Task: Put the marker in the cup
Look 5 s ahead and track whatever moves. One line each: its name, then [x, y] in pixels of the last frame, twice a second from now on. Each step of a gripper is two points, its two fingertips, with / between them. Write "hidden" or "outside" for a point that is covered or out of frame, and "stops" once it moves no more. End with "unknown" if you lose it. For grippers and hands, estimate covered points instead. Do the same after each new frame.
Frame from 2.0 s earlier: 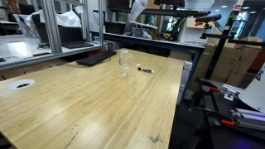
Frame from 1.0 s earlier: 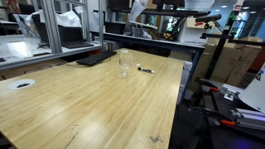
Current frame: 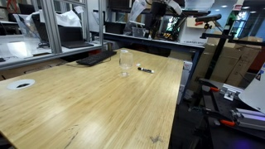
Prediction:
black and white marker: [146, 70] [146, 70] [146, 70] [146, 70] [146, 70] [146, 70] [146, 70] [146, 70] [146, 70] [145, 64] [144, 49]
gripper: [152, 38]/[147, 38] [152, 44]/[146, 44] [154, 46]/[148, 47] [160, 50]/[156, 53] [156, 52]/[152, 55] [152, 56]/[148, 58] [148, 59]/[144, 62] [146, 65]/[142, 68] [144, 68]/[141, 71] [143, 70]/[142, 71] [143, 69]/[142, 70]

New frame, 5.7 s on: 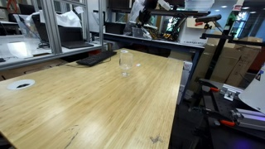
black and white marker: [142, 29] [141, 20] [137, 36] [128, 44] [125, 40] [124, 41] [125, 41] [124, 43] [122, 47] [122, 54] [123, 58]
gripper: [141, 27]/[139, 27] [139, 16]/[138, 15] [133, 32]/[132, 32] [124, 38]/[123, 39] [121, 35]/[119, 35] [122, 37]/[121, 38] [123, 38]/[122, 38] [121, 38]/[119, 38] [120, 43]/[118, 43] [120, 51]/[119, 51] [121, 52]/[118, 52]

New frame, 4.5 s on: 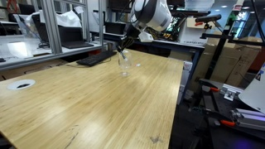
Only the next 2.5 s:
black and white marker: [122, 54] [123, 58] [127, 59] stops
gripper: [120, 50]/[119, 51] [121, 52]/[118, 52] [124, 50]/[117, 51] [125, 49]/[117, 50] [130, 45]/[122, 45] [136, 34]/[128, 33]

